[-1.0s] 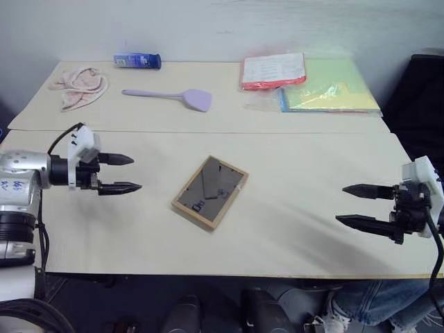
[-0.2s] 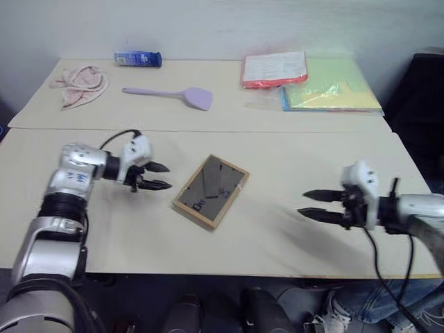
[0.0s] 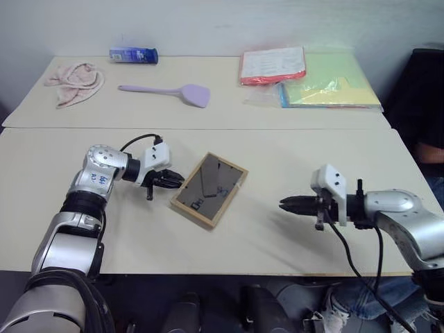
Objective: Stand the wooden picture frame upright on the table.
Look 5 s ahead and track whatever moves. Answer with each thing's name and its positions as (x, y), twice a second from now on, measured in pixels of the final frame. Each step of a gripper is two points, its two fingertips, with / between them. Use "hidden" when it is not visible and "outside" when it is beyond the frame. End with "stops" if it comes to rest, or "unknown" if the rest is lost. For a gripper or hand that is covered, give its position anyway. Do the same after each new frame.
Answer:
wooden picture frame: (211, 191) (232, 201) (233, 201) (236, 198) (239, 192) (253, 173) (251, 170) (248, 163) (251, 157) (242, 149) (232, 140)
left gripper: (185, 180)/(182, 185) (205, 210)/(204, 212) (210, 219)/(210, 220) (236, 215)/(239, 213) (221, 210)/(223, 208) (228, 196)/(231, 194) (226, 192)/(230, 190) (223, 187)/(226, 185) (224, 182)/(228, 180) (197, 171)/(202, 180) (166, 159)/(173, 181)
right gripper: (280, 201)/(279, 205) (268, 198)/(268, 200) (260, 212)/(260, 213) (259, 214)/(259, 216) (273, 212)/(272, 220) (277, 150)/(267, 173) (279, 161)/(270, 191) (286, 159)/(279, 188) (264, 149)/(267, 164) (254, 149)/(254, 161) (244, 151)/(239, 160)

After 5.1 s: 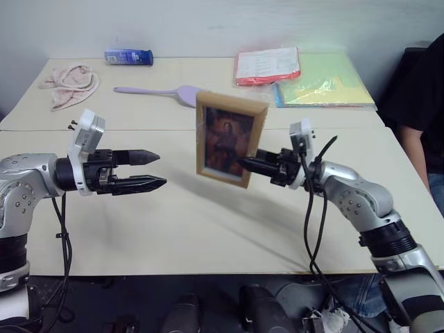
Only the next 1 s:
wooden picture frame: (230, 139) (231, 160) (238, 168)
right gripper: (242, 152)/(237, 160) (257, 172)/(251, 187) (278, 182)/(271, 203)

